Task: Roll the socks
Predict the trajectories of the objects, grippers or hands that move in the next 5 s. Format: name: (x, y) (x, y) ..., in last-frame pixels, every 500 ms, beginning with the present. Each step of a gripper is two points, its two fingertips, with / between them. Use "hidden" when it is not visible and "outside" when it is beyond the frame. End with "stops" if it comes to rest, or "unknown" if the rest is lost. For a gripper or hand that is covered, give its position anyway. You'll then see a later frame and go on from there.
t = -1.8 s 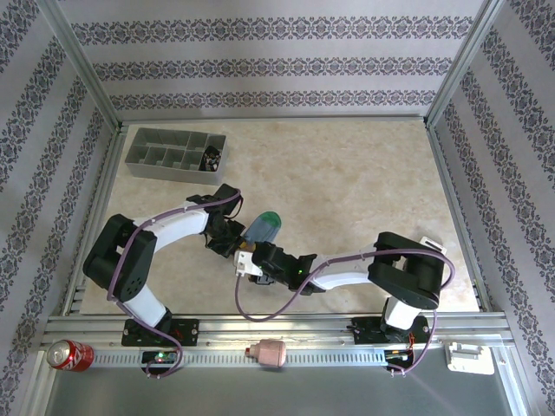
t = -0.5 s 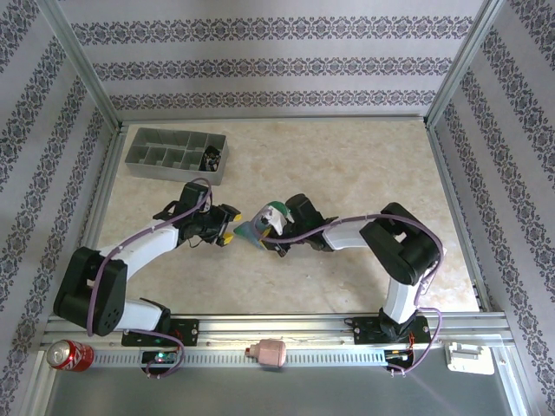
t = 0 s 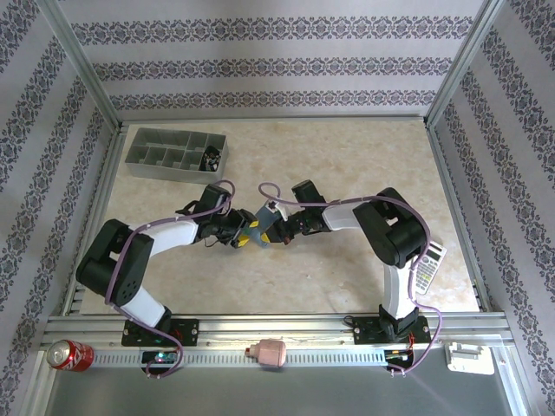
blue and green socks: (259, 227) (263, 225) (251, 239) (248, 235) (246, 231) (243, 228) stops
robot's left gripper: (248, 237)/(256, 225) (252, 234)/(255, 230) (237, 251)/(238, 249) (238, 250)/(240, 248) (234, 253)/(241, 243) (218, 246)/(225, 224) (223, 242)/(229, 222) (233, 246)/(239, 232) (236, 241)/(239, 234) stops
robot's right gripper: (264, 238)/(265, 238) (266, 236)/(266, 236) (265, 260)/(272, 246) (249, 263)/(252, 242) (248, 250)/(248, 250) (250, 247)/(250, 246) (246, 244)/(246, 243) (247, 242)/(247, 242) (254, 249)/(258, 242) (256, 251)/(260, 234) (245, 248)/(247, 233)

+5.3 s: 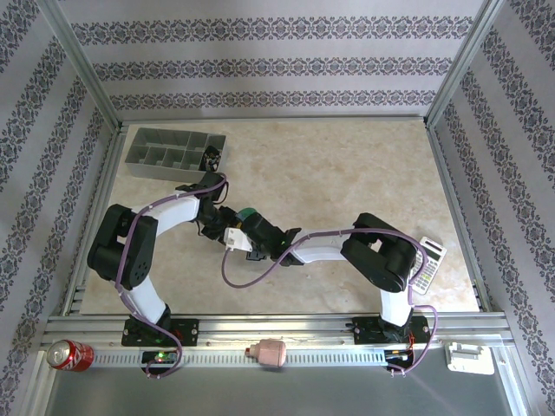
blue and green socks: (241, 226) (240, 227) (241, 226) (242, 227) (243, 238) (238, 245) (236, 242) (233, 237) (231, 233) (234, 233) (236, 234)
robot's left gripper: (231, 240)/(238, 231) (224, 232)/(231, 210) (226, 237)/(233, 215) (237, 235)/(243, 219) (235, 247)/(237, 243) (231, 252)/(234, 248) (230, 250)/(233, 245) (216, 245)/(222, 225) (220, 236)/(224, 216) (230, 243)/(236, 224) (236, 235)/(239, 226)
robot's right gripper: (247, 239)/(247, 237) (248, 237)/(248, 236) (249, 235)/(249, 234) (250, 233)/(250, 233) (258, 252)/(263, 243) (245, 269)/(247, 247) (242, 251)/(242, 250) (240, 246)/(240, 245) (241, 241)/(241, 240) (242, 235)/(243, 235) (245, 233)/(245, 233)

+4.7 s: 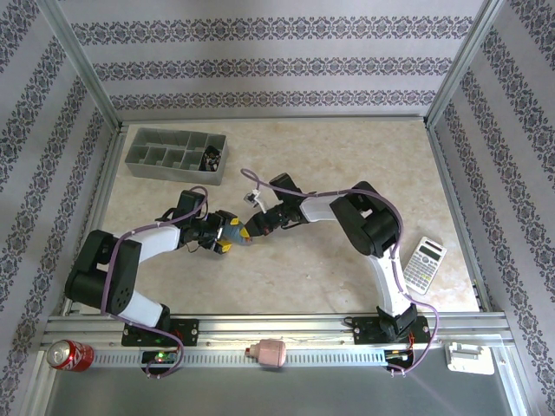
blue and green socks: (235, 232) (237, 235) (238, 238) (235, 238) (233, 234) (235, 231) (237, 231) (239, 231) (242, 232) (244, 232) (246, 233)
robot's left gripper: (231, 243)/(237, 224) (238, 230)/(238, 229) (230, 240)/(232, 237) (232, 240)/(234, 236) (231, 240)/(237, 227) (234, 237)/(241, 224) (235, 236)/(243, 222) (237, 235)/(244, 221) (238, 235)/(247, 221) (239, 235)/(248, 221) (243, 230)/(245, 228)
robot's right gripper: (243, 234)/(244, 234) (244, 232)/(249, 233) (250, 255)/(257, 233) (238, 246)/(241, 230) (241, 237)/(241, 237) (244, 235)/(244, 234) (245, 234)/(245, 234) stops

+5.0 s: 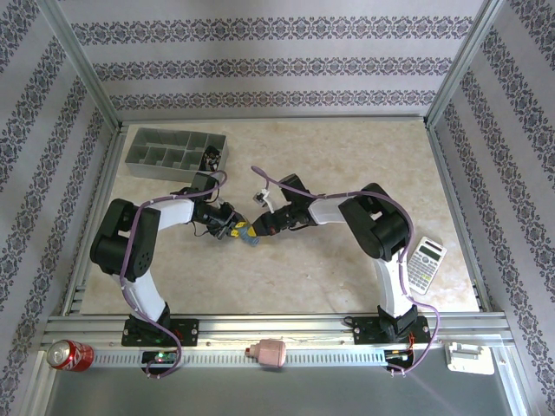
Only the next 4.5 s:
blue and green socks: (246, 233) (239, 211) (227, 193) (212, 177) (196, 162) stops
robot's left gripper: (244, 230)/(245, 228) (243, 220)/(245, 216) (195, 160)/(198, 156) (181, 152)/(185, 150) (184, 158)/(188, 156) (190, 164)/(195, 162) (185, 164)/(206, 155) (172, 165)/(198, 146) (146, 218)/(175, 199) (147, 216)/(177, 210)
robot's right gripper: (249, 233)/(249, 233) (250, 219)/(258, 213) (267, 191)/(284, 179) (271, 188)/(288, 175) (274, 194)/(290, 180) (275, 197)/(291, 183) (273, 200)/(290, 185) (272, 194)/(300, 175) (343, 194)/(379, 189) (351, 212)/(381, 205)

